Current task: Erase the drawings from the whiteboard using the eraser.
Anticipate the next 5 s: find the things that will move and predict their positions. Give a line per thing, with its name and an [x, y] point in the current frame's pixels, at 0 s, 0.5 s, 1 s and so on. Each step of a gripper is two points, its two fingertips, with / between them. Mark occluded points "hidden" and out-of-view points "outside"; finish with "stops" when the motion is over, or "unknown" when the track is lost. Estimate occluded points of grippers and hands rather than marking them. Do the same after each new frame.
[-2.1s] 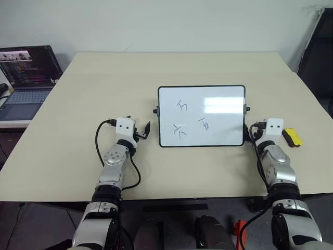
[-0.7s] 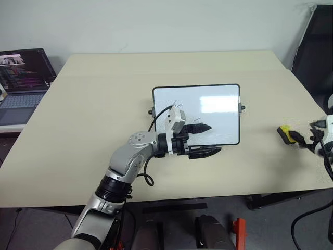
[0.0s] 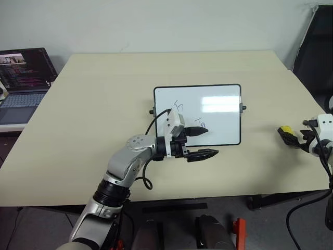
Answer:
yellow and black eraser: [288, 135] [289, 134] [236, 72] [191, 92] [183, 109] [177, 117] [172, 115] [174, 106] [194, 111] [230, 122] [237, 126]
left gripper: [209, 130]/[219, 151] [208, 132]/[218, 152] [157, 122]/[169, 139] [138, 126]/[152, 142] [138, 128]/[152, 143] [136, 123]/[151, 137] [132, 114]/[148, 130] [132, 110]/[148, 126] [132, 108]/[148, 126] [134, 108]/[149, 127] [138, 111]/[151, 131]
right gripper: [280, 133]/[300, 130] [282, 133]/[293, 132] [229, 74]/[243, 69] [183, 94]/[195, 87] [175, 112]/[185, 103] [170, 120]/[179, 111] [166, 118]/[175, 109] [167, 109]/[176, 101] [185, 115]/[196, 106] [217, 127]/[230, 117] [224, 130]/[237, 120]

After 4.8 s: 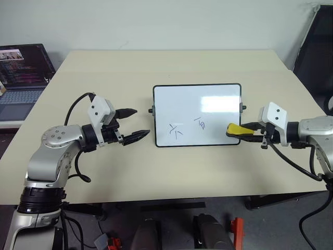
yellow and black eraser: [240, 131] [234, 118] [213, 109] [196, 126] [179, 144] [183, 123] [188, 141] [218, 129] [258, 123] [258, 108] [228, 104]
right gripper: [227, 135]/[240, 125] [221, 122]/[234, 113] [202, 113]/[214, 104] [187, 130]/[198, 121] [173, 147]/[181, 138] [176, 126]/[185, 117] [181, 144]/[190, 135] [207, 134]/[219, 123] [245, 127]/[258, 118] [245, 112]/[258, 103] [217, 108]/[229, 99]

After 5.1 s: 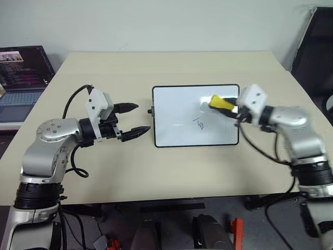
yellow and black eraser: [221, 104] [208, 110] [209, 108] [208, 117] [204, 131] [198, 121] [207, 113] [245, 113] [283, 112] [294, 130] [291, 135]
left gripper: [139, 106]/[151, 127] [139, 106]/[151, 127] [139, 106]/[151, 127] [141, 107]/[153, 128] [142, 106]/[154, 127] [143, 105]/[154, 126] [149, 107]/[160, 129] [166, 113]/[176, 135] [182, 118]/[191, 142] [189, 124]/[197, 148] [186, 126]/[195, 149]
right gripper: [210, 107]/[222, 98] [200, 114]/[210, 105] [203, 111]/[213, 103] [202, 121]/[212, 112] [198, 135]/[207, 126] [192, 124]/[201, 116] [201, 116]/[211, 108] [239, 115]/[249, 107] [276, 114]/[288, 106] [286, 131]/[299, 121] [277, 134]/[295, 129]

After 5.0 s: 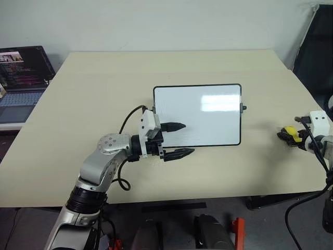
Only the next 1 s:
left gripper: [186, 126]/[195, 149] [128, 88]/[150, 97] [126, 116]/[147, 120]
right gripper: [277, 134]/[295, 129] [262, 106]/[283, 103] [246, 124]/[268, 121]

